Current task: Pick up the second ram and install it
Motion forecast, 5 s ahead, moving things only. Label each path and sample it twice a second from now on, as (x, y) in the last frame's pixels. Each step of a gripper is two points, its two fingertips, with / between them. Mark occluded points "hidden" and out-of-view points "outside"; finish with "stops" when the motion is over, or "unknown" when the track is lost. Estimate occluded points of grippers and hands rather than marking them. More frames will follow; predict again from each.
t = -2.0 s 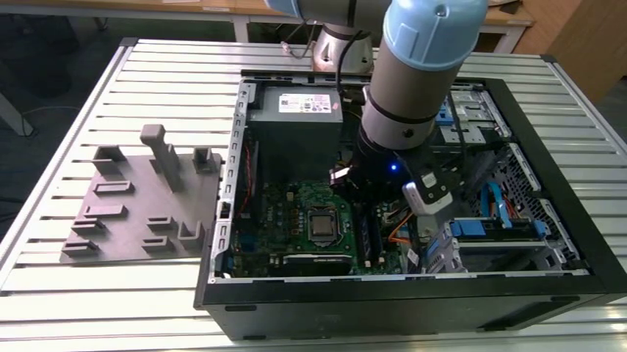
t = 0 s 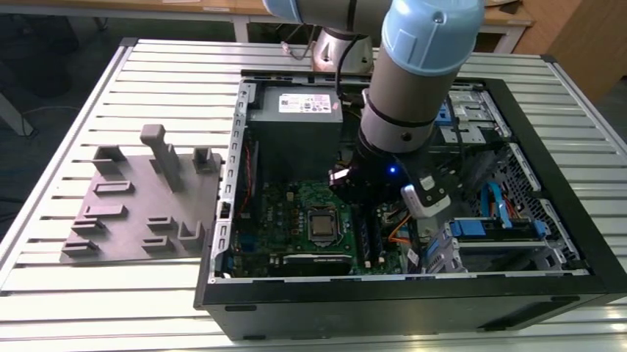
gripper: (367, 213)/(360, 213) (369, 206)/(362, 206) (369, 197)/(367, 197) (369, 193)/(369, 193) (369, 193)/(369, 193) (369, 193)/(369, 193) (369, 192)/(368, 192) (367, 191)/(367, 191) (364, 188)/(364, 188) stops

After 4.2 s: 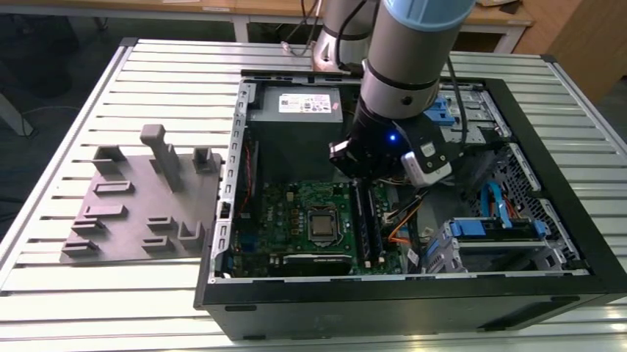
gripper: (364, 188)/(363, 188) (363, 189)/(362, 189) (362, 189)/(361, 189) (361, 191)/(361, 191) (361, 192)/(360, 192) (362, 188)/(362, 188) (363, 195)/(363, 195) (364, 206)/(364, 206) (366, 219)/(366, 219) (366, 222)/(366, 222) (365, 225)/(365, 225)

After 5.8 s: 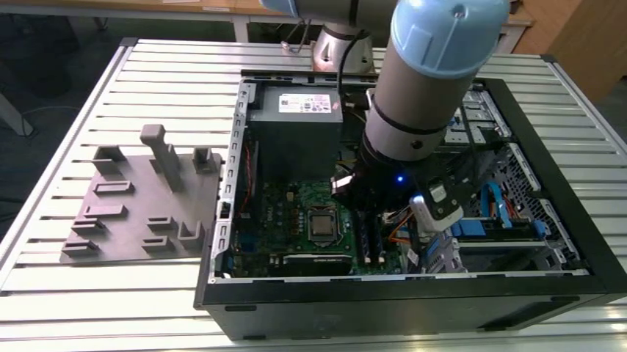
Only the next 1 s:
gripper: (367, 220)/(367, 220) (370, 213)/(370, 213) (373, 205)/(372, 205)

